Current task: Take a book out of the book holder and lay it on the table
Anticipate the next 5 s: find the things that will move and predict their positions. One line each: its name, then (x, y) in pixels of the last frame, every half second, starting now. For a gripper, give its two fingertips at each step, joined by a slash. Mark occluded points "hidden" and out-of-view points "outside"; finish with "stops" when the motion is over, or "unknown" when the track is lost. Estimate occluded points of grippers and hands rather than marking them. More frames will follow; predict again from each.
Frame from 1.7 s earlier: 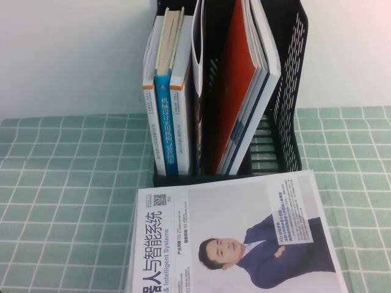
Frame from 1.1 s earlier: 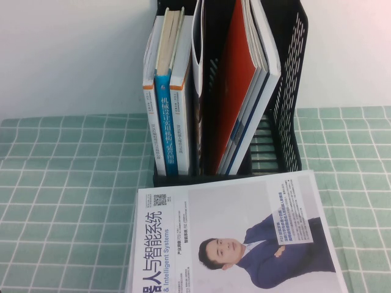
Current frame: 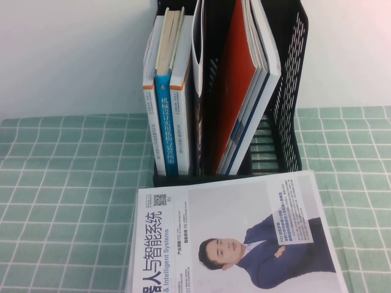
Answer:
robot's left gripper: outside (1, 286)/(1, 286) outside outside outside outside outside outside (47, 83)/(48, 83) (178, 40)/(178, 40) (278, 53)/(278, 53)
robot's right gripper: outside outside outside outside outside outside outside outside outside outside (329, 101)/(329, 101)

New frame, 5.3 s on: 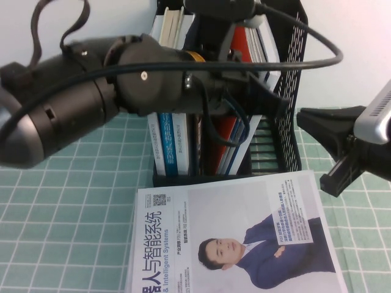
white and blue HEEC catalogue: (249, 82) (249, 82) (250, 82) (254, 82) (255, 83) (257, 84) (257, 82) (260, 82) (261, 84) (269, 87) (267, 87)
red booklet: (231, 84) (231, 84) (231, 84) (233, 84) (235, 85) (236, 85) (236, 85) (238, 85) (236, 85) (222, 85) (229, 85)
white magazine with grey band: (242, 84) (242, 84) (242, 84) (246, 84) (247, 85) (249, 85) (249, 85) (252, 85) (252, 85) (258, 87) (247, 86)
robot's left gripper: (261, 93)/(261, 93) (230, 91)/(230, 91) (259, 69)/(259, 69) (264, 64)/(264, 64) (270, 70)/(270, 70) (282, 70)/(282, 70) (286, 54)/(286, 54) (287, 51)/(287, 51) (284, 68)/(284, 68) (280, 81)/(280, 81) (284, 66)/(284, 66)
robot's right gripper: (300, 117)/(300, 117) (299, 117)/(299, 117) (266, 104)/(287, 92) (264, 80)/(281, 73) (288, 78)/(306, 70) (295, 90)/(313, 82) (289, 85)/(306, 77) (288, 79)/(304, 73) (282, 92)/(292, 87) (303, 96)/(314, 92) (293, 103)/(302, 98)

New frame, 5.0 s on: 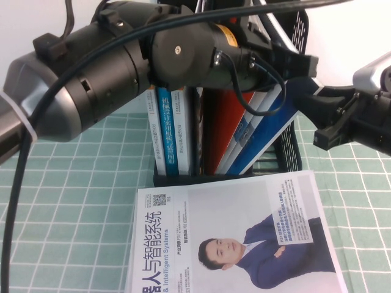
white and blue HEEC catalogue: (267, 87) (263, 86) (260, 86) (258, 85) (257, 85) (257, 84) (248, 84) (235, 84) (243, 81) (243, 80) (246, 78)
red booklet: (229, 85) (227, 85) (225, 85) (222, 85) (218, 85) (215, 84) (211, 84) stops
white magazine with grey band: (247, 86) (244, 86) (242, 86) (239, 85) (235, 85) (231, 85) (226, 85) (220, 84) stops
robot's left gripper: (284, 66)/(284, 66) (291, 69)/(291, 69) (294, 79)/(294, 79) (256, 92)/(256, 92) (273, 123)/(273, 123) (244, 115)/(244, 115) (237, 79)/(237, 79) (230, 74)/(230, 74) (229, 75)/(229, 75) (226, 80)/(226, 80) (225, 81)/(225, 81)
robot's right gripper: (293, 103)/(302, 98) (294, 94)/(303, 89) (275, 91)/(283, 86) (280, 87)/(288, 83) (280, 84)/(288, 80) (278, 86)/(285, 82) (266, 92)/(272, 87) (237, 98)/(244, 92) (237, 148)/(248, 137) (241, 121)/(252, 114) (247, 116)/(254, 112)

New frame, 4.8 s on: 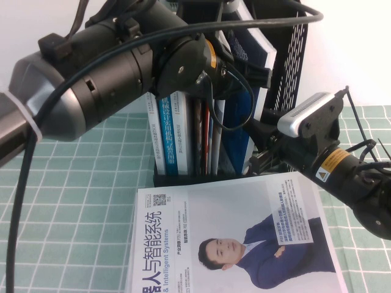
white and blue HEEC catalogue: (243, 78) (249, 78) (312, 52) (296, 71) (270, 105) (247, 145) (248, 161) (243, 182) (237, 202) (237, 229) (239, 247)
red booklet: (208, 84) (208, 84) (230, 84) (230, 84) (227, 84) (228, 83) (239, 85) (240, 85) stops
white magazine with grey band: (218, 84) (219, 84) (247, 85) (245, 85) (241, 85) (246, 85) (257, 87) stops
robot's left gripper: (226, 80)/(226, 80) (216, 63)/(216, 63) (141, 1)/(141, 1) outside outside outside outside outside outside outside outside
robot's right gripper: (244, 118)/(253, 112) (253, 106)/(260, 103) outside (349, 16)/outside (292, 128)/(296, 110) (299, 162)/(301, 142) (254, 147)/(256, 134) (224, 249)/(222, 236) (224, 256)/(223, 245) (213, 273)/(213, 257) outside

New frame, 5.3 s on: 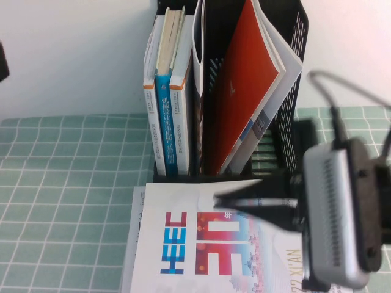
robot's left gripper: (12, 59)/(12, 59) (26, 209)/(26, 209) (97, 246)/(97, 246) (104, 269)/(104, 269) (99, 273)/(99, 273) outside outside outside stops
robot's right gripper: (220, 203)/(220, 201) outside outside outside outside outside outside outside outside outside outside

